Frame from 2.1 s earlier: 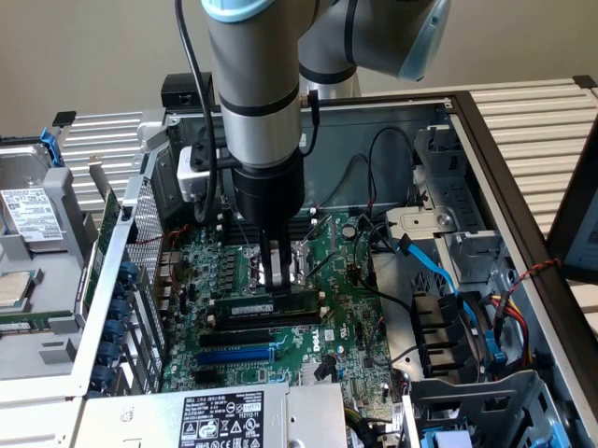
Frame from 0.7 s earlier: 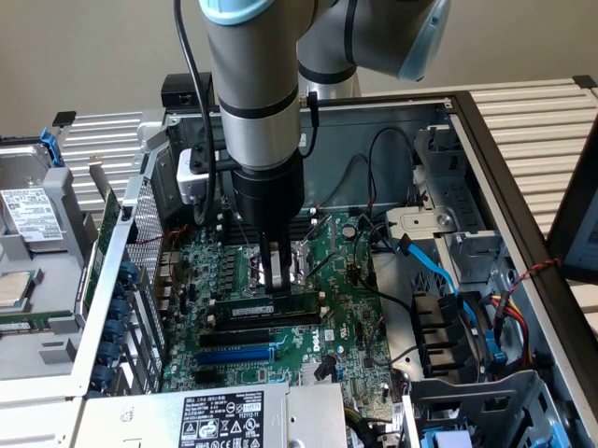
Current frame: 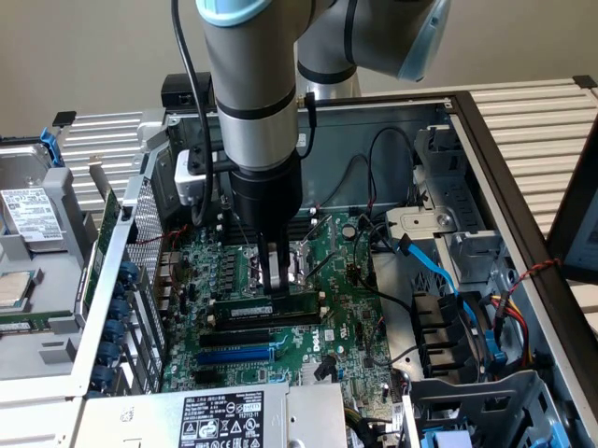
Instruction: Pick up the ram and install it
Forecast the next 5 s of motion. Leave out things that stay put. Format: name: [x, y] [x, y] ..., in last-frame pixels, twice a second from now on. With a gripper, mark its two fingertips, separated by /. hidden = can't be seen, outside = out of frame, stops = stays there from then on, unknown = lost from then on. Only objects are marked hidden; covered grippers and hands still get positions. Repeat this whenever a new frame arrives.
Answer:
black robot gripper: [279, 310]/[279, 304] [279, 311]/[279, 305] [279, 312]/[278, 304] [277, 314]/[276, 302] [273, 309]/[272, 294] [271, 302]/[270, 288] [270, 293]/[269, 284] [267, 291]/[267, 283] [265, 288]/[264, 283] [263, 290]/[263, 286] [263, 294]/[263, 289]

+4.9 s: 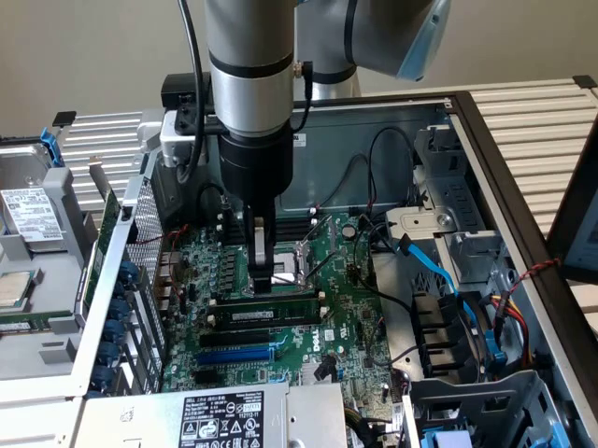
black robot gripper: [263, 293]/[263, 288] [263, 296]/[263, 291] [264, 299]/[264, 294] [265, 302]/[265, 297] [265, 304]/[265, 300] stops

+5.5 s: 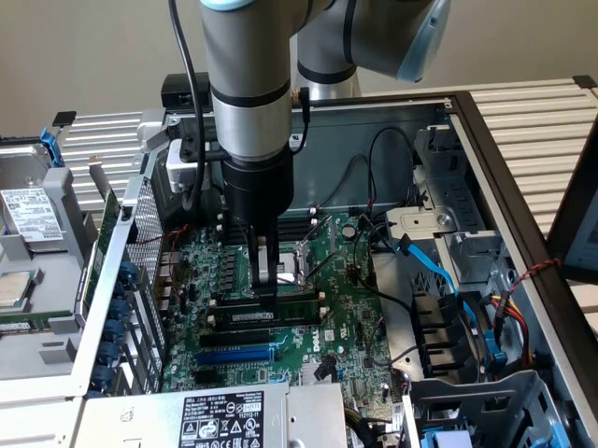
black robot gripper: [268, 307]/[268, 302] [268, 308]/[268, 303] [268, 308]/[268, 303] [268, 309]/[268, 304] [267, 310]/[267, 305] [266, 305]/[266, 301] [265, 295]/[265, 290] stops

